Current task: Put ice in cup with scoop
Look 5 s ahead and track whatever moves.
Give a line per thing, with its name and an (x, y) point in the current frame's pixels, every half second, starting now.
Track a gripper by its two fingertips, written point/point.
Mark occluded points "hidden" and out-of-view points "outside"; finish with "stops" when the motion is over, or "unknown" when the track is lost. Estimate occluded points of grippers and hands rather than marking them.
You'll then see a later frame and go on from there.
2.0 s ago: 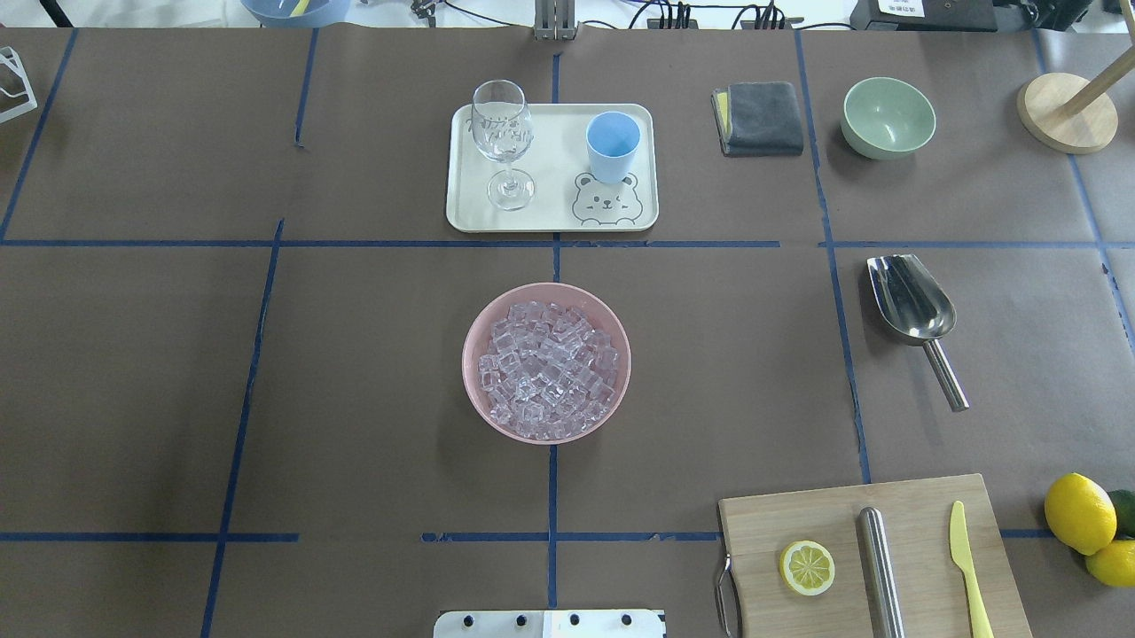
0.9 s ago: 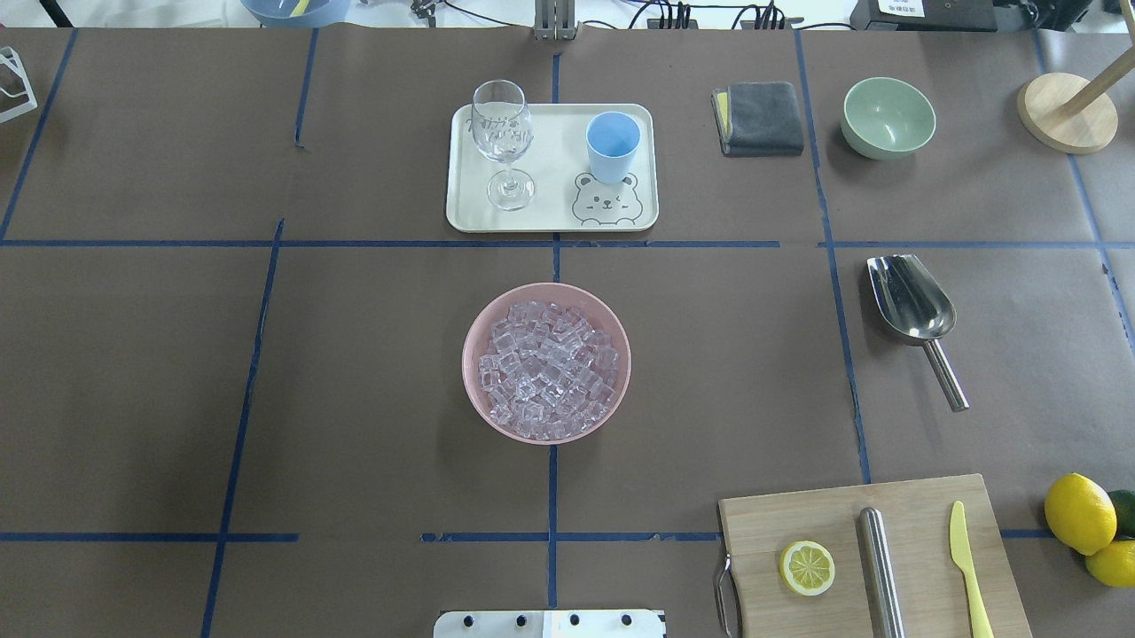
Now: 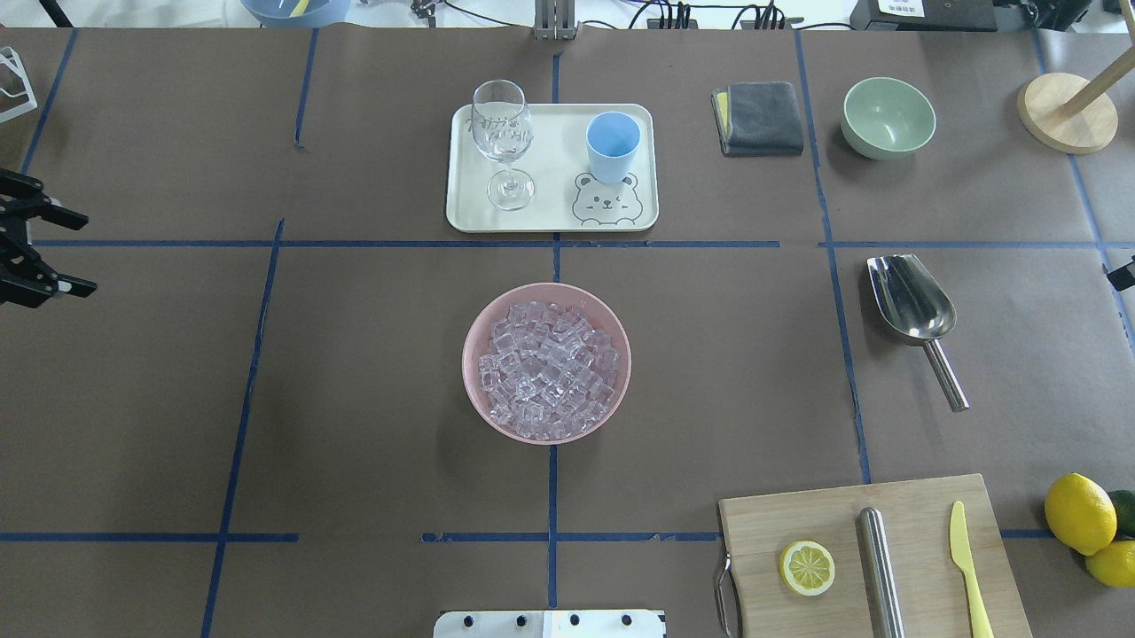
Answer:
metal ice scoop: (915, 314) (915, 314) (915, 314) (915, 314) (915, 314) (915, 314) (915, 314) (915, 314) (915, 312) (914, 310) (870, 300)
robot's left gripper: (88, 229)/(94, 290) (282, 265)/(274, 331) (408, 316)/(401, 380) (437, 347)/(434, 411) stops
robot's right gripper: (1111, 284)/outside (1103, 287)/outside (1075, 290)/(1125, 275) (1011, 312)/(1064, 300) (953, 360)/(1019, 354) (935, 383)/(1001, 376) (919, 388)/(980, 378) (910, 386)/(968, 375) (917, 383)/(957, 376) (930, 378)/(944, 375) (903, 375)/(916, 369)

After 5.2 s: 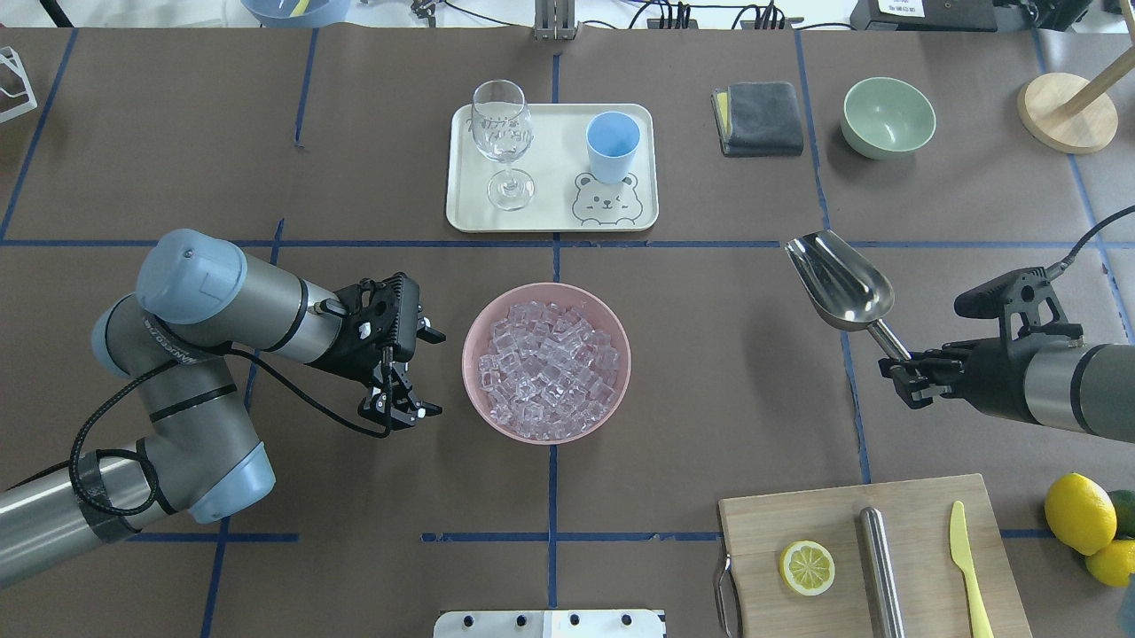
metal ice scoop: (851, 296) (769, 292) (706, 317) (643, 343) (620, 355) (605, 364) (590, 380) (584, 391) stops
robot's left gripper: (438, 344)/(434, 410) (436, 344)/(432, 409) (434, 339)/(430, 404) (431, 335)/(428, 400) (429, 335)/(426, 400) (429, 334)/(426, 399) (429, 334)/(427, 399) (432, 331)/(429, 397) (432, 324)/(429, 391) stops
robot's right gripper: (879, 367)/(892, 360) (807, 356)/(820, 345) (712, 373)/(723, 358) (703, 380)/(713, 362) (710, 382)/(718, 363) (686, 381)/(692, 362) (670, 406)/(675, 388) (663, 411)/(669, 393) (666, 415)/(672, 399) (665, 417)/(671, 401) (654, 419)/(660, 404)

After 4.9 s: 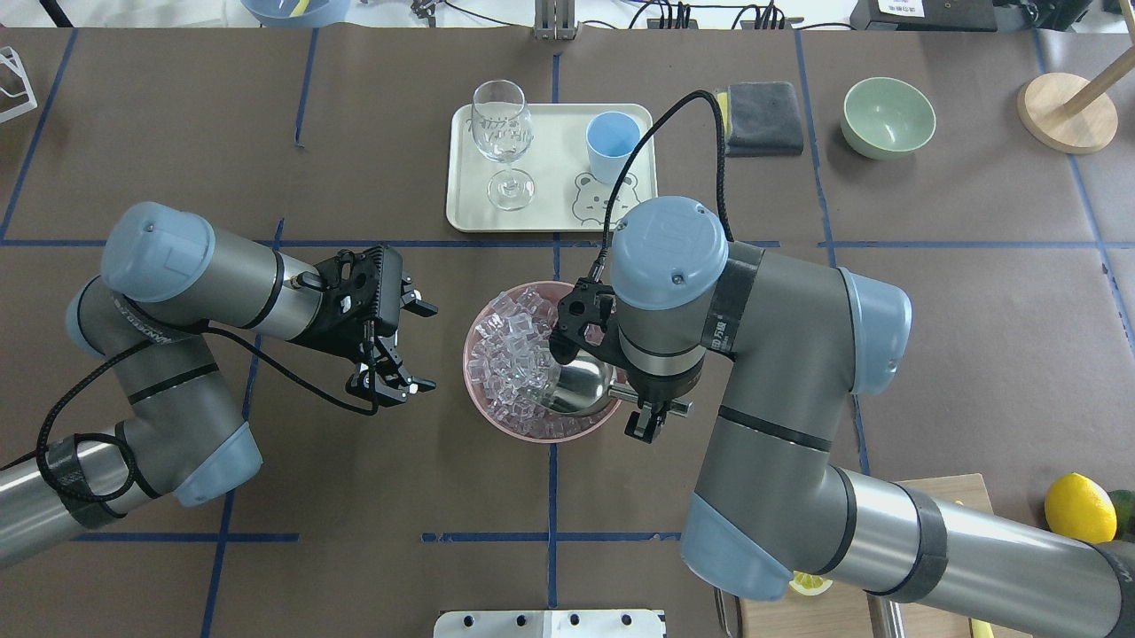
metal ice scoop: (582, 385) (580, 378) (576, 375) (571, 372) (565, 363) (569, 341) (591, 312) (627, 252) (663, 193) (672, 164) (676, 150)
robot's left gripper: (431, 317)/(428, 385) (429, 312)/(426, 380) (422, 307)/(418, 375) (420, 304)/(416, 373) (418, 301)/(414, 370) (418, 301)/(414, 370) (416, 297)/(412, 366) (405, 290)/(402, 359) stops
robot's right gripper: (655, 419)/(661, 404) (655, 420)/(661, 405) (651, 421)/(658, 407) (643, 432)/(650, 418) (637, 424)/(644, 410) (643, 405)/(651, 391) (666, 391)/(676, 378) (718, 344)/(731, 333) (714, 270)/(728, 260) (714, 220)/(727, 211) (720, 207)/(733, 197)

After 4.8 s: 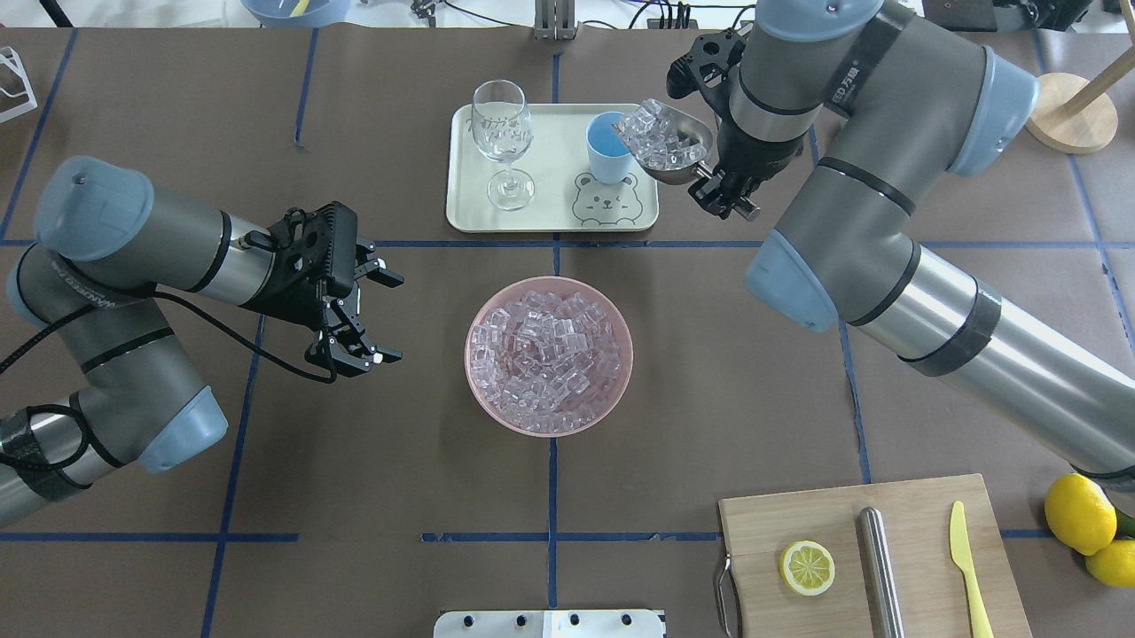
metal ice scoop: (676, 151) (676, 149) (676, 149) (674, 139) (672, 128) (673, 118) (702, 130) (735, 144) (815, 180) (895, 217) (929, 262)
robot's left gripper: (398, 287)/(395, 356) (400, 291)/(397, 359) (400, 292)/(398, 360) (400, 291)/(398, 359) (400, 291)/(397, 359) (400, 290)/(397, 358) (400, 290)/(397, 359) (400, 289)/(397, 358) (399, 287)/(396, 356) (397, 286)/(394, 355) (357, 258)/(357, 325)
robot's right gripper: (719, 214)/(731, 205) (727, 206)/(739, 196) (735, 204)/(748, 194) (735, 189)/(747, 178) (733, 173)/(745, 162) (732, 154)/(743, 141) (748, 151)/(759, 139) (798, 183)/(811, 171) (864, 248)/(880, 240) (914, 294)/(933, 292) (932, 342)/(949, 342)

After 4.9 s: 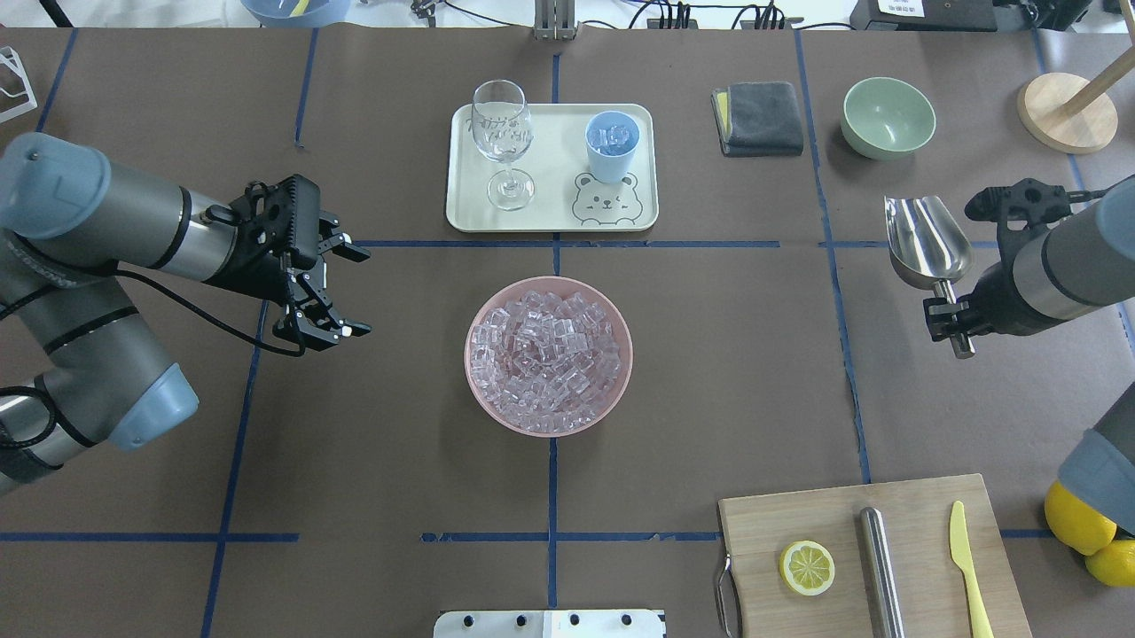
metal ice scoop: (929, 257) (925, 288) (920, 320) (919, 323) (915, 321) stops
robot's left gripper: (366, 264)/(366, 331) (297, 208)/(301, 275) (184, 190)/(197, 255) (57, 153)/(96, 214) outside outside outside outside outside outside outside
robot's right gripper: (931, 334)/(948, 334) (934, 380)/(950, 380) (926, 396)/(942, 395) (926, 399)/(942, 398) (922, 398)/(937, 397) (913, 395)/(928, 394) (900, 393)/(935, 391) (890, 382)/(958, 378) (961, 336)/(1030, 334) (1133, 301)/outside outside

